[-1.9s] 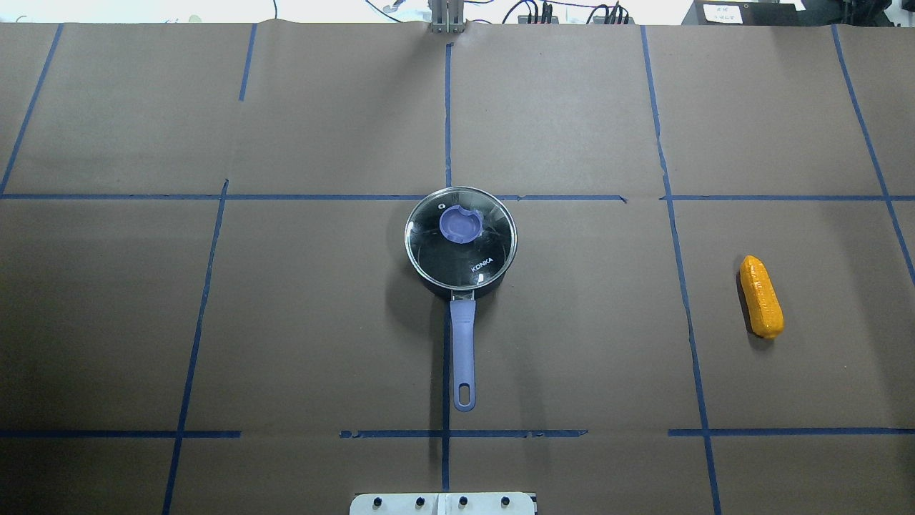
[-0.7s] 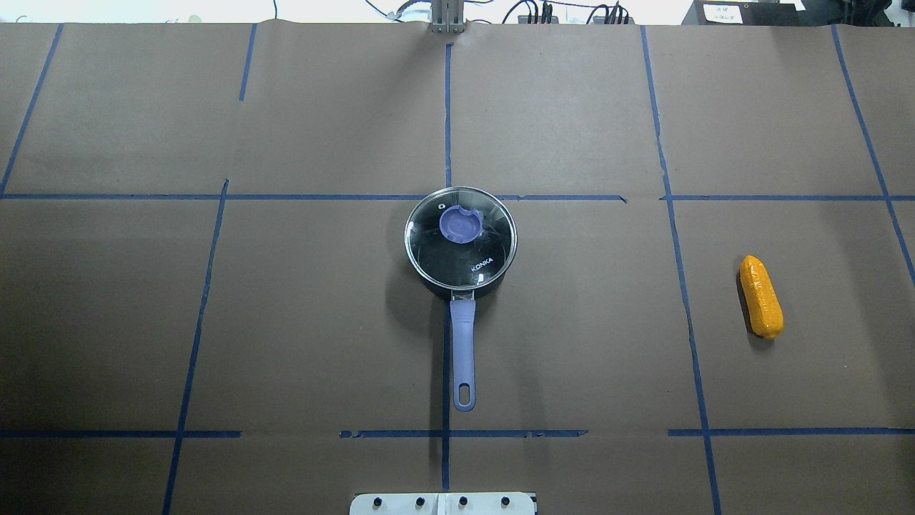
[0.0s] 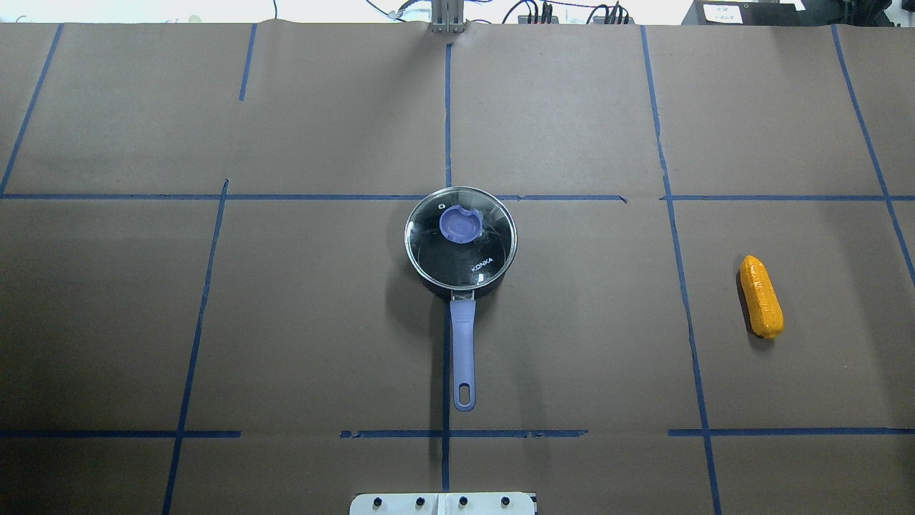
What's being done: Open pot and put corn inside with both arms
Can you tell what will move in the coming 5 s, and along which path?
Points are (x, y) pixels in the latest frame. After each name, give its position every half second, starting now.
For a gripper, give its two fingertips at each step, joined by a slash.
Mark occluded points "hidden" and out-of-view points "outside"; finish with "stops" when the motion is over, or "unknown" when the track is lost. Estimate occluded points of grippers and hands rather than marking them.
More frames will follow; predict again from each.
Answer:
robot's left gripper: outside outside outside (66, 196)/(139, 203) (212, 218)/(283, 222) (328, 183)/(397, 186) (387, 175)/(452, 177) (411, 189)/(472, 191) (416, 200)/(476, 203) (424, 214)/(482, 217) (429, 219)/(487, 221)

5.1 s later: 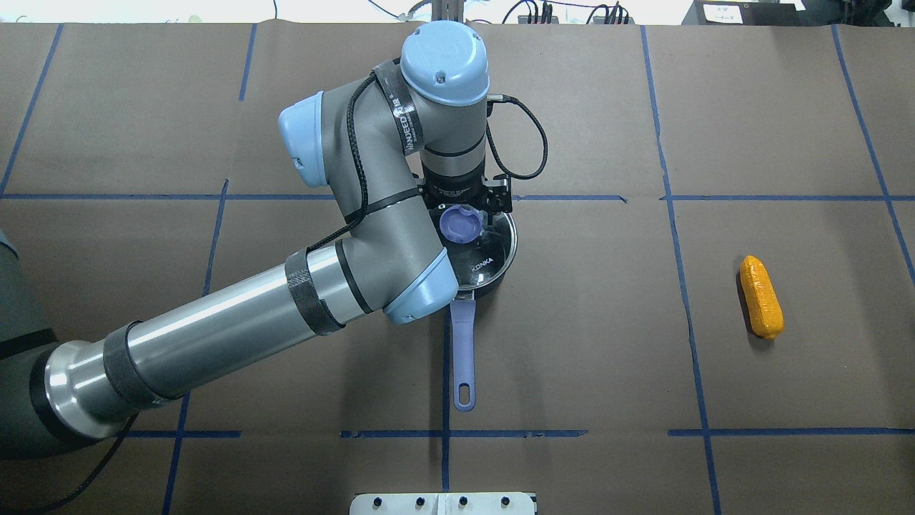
glass lid with blue knob: (460, 237) (460, 237) (461, 237) (461, 232) (435, 231) (371, 243) (306, 255) (293, 264) (287, 273) (281, 282) (285, 286)
robot's left gripper: (429, 221)/(487, 223) (428, 224)/(486, 227) (437, 226)/(484, 227) (443, 221)/(484, 221) (417, 212)/(459, 212) (314, 220)/(358, 223) (270, 238)/(314, 244) (273, 252)/(311, 258) (257, 262)/(295, 267) (259, 272)/(296, 278) (260, 273)/(299, 280)

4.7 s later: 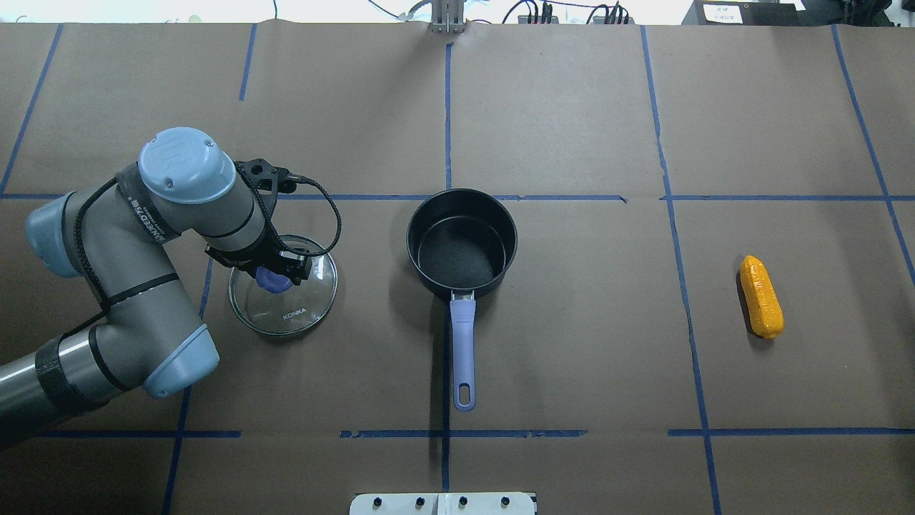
yellow corn cob: (761, 296) (761, 296) (761, 296) (761, 296) (761, 296) (761, 296) (761, 296) (760, 293) (759, 285) (704, 247) (606, 212)
robot's left gripper: (261, 273)/(297, 279) (258, 272)/(300, 280) (251, 261)/(304, 270) (245, 253)/(300, 262) (242, 244)/(299, 253) (229, 233)/(289, 240) (221, 224)/(282, 231) (218, 221)/(280, 228) (211, 215)/(274, 220) (161, 205)/(223, 214) (74, 196)/(135, 208)
robot's right gripper: outside outside outside (867, 184)/outside (774, 228)/(825, 233) (754, 271)/(804, 272) (741, 299)/(791, 296) (741, 306)/(783, 304) (747, 298)/(767, 297) (710, 256)/(733, 256) (588, 219)/(613, 220)

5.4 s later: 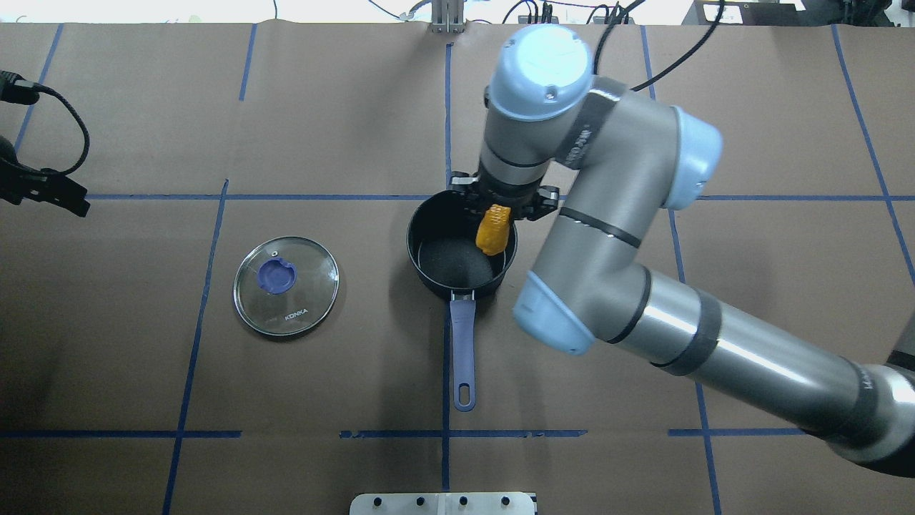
yellow corn cob: (496, 217) (480, 230) (465, 242) (473, 250) stops
robot's left gripper: (24, 199)/(85, 210) outside/(50, 201) outside outside outside outside outside outside outside stops
robot's right gripper: (487, 219)/(512, 222) (455, 233)/(479, 237) (446, 233)/(486, 239) (441, 225)/(498, 234) (513, 194)/(572, 199) (643, 157)/(701, 154) (775, 152)/(832, 147) (864, 161)/outside outside outside outside

